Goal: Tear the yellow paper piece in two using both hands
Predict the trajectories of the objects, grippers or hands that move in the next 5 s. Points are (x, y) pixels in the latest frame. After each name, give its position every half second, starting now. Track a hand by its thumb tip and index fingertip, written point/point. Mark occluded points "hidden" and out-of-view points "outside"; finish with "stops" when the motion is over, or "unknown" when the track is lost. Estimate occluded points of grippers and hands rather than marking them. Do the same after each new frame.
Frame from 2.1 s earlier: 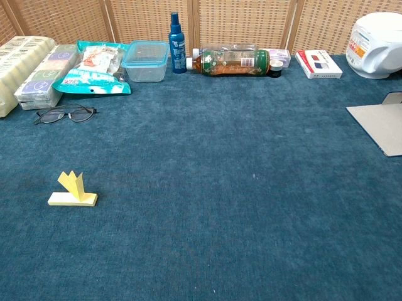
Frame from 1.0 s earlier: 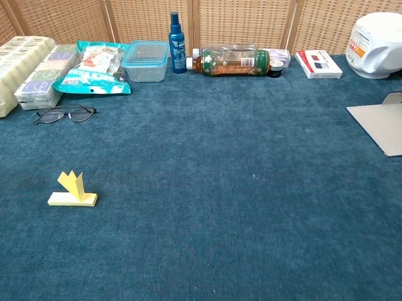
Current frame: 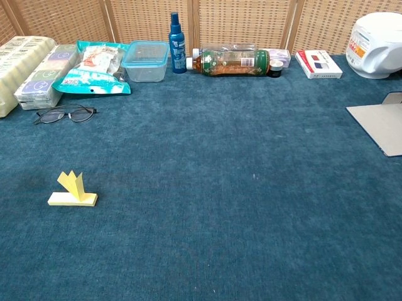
yellow sticky note pad: (73, 199) (73, 199) (73, 199) (73, 199) (73, 199) (73, 199) (72, 199) (67, 192) (58, 162) (89, 120) (145, 104)
bent yellow paper strips: (73, 186) (73, 186) (73, 186) (73, 186) (73, 186) (73, 186) (72, 186) (66, 182) (55, 149) (87, 104) (147, 89)
left robot hand: outside (14, 188)/(25, 166) (33, 199)/(46, 181) (44, 203)/(56, 187) (48, 204)/(58, 189) (55, 204)/(64, 190) (57, 204)/(67, 190) (53, 198)/(60, 182) (43, 167)/(50, 150) (75, 121)/(85, 106) (131, 103)/(146, 89)
right robot hand: outside outside outside outside outside outside outside outside outside (387, 107)/(373, 74) (322, 104)/(303, 64)

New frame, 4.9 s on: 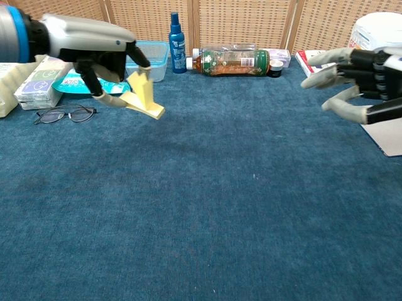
yellow sticky note pad: (142, 105) (159, 100) (171, 103) (180, 112) (183, 119) (187, 123) stops
bent yellow paper strips: (143, 90) (162, 85) (175, 88) (186, 97) (188, 105) (193, 109) (194, 108) (194, 112) (197, 112) (196, 113) (198, 116)
left robot hand: (128, 103)/(142, 90) (144, 99)/(160, 86) (156, 101)/(171, 89) (165, 110)/(177, 98) (167, 117)/(179, 104) (171, 120)/(183, 109) (172, 120)/(184, 108) (173, 123)/(184, 111) stops
right robot hand: (327, 103)/(308, 62) (303, 105)/(283, 73) (279, 103)/(261, 83) (258, 105)/(244, 91) (229, 111)/(212, 92) (217, 115)/(200, 96) (210, 115)/(194, 96) (207, 115)/(192, 96) (202, 120)/(187, 101) (203, 120)/(190, 105) (200, 121)/(191, 113)

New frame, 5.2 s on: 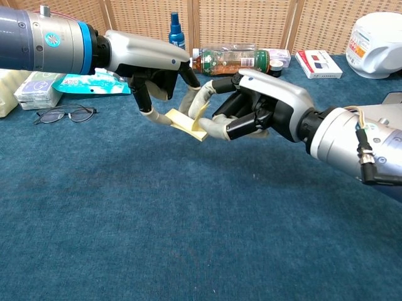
yellow sticky note pad: (187, 125) (187, 126) (186, 127) (181, 127) (172, 130) (156, 128) (155, 121) (162, 128) (163, 142) stops
bent yellow paper strips: (199, 117) (202, 119) (202, 119) (202, 117) (207, 118) (230, 119) (244, 162) stops
left robot hand: (171, 122)/(183, 112) (172, 124)/(183, 114) (171, 126)/(183, 116) (166, 129)/(178, 118) (158, 131)/(169, 120) (143, 127)/(152, 117) (141, 120)/(150, 111) (147, 121)/(167, 104) (133, 115)/(168, 83) (75, 100)/(104, 57) outside
right robot hand: (199, 122)/(192, 116) (199, 120)/(196, 119) (199, 119)/(196, 117) (202, 117)/(199, 115) (207, 116)/(205, 115) (226, 112)/(222, 109) (263, 126)/(246, 87) (281, 112)/(269, 67) (298, 100)/(287, 55) (326, 96)/(312, 54) outside

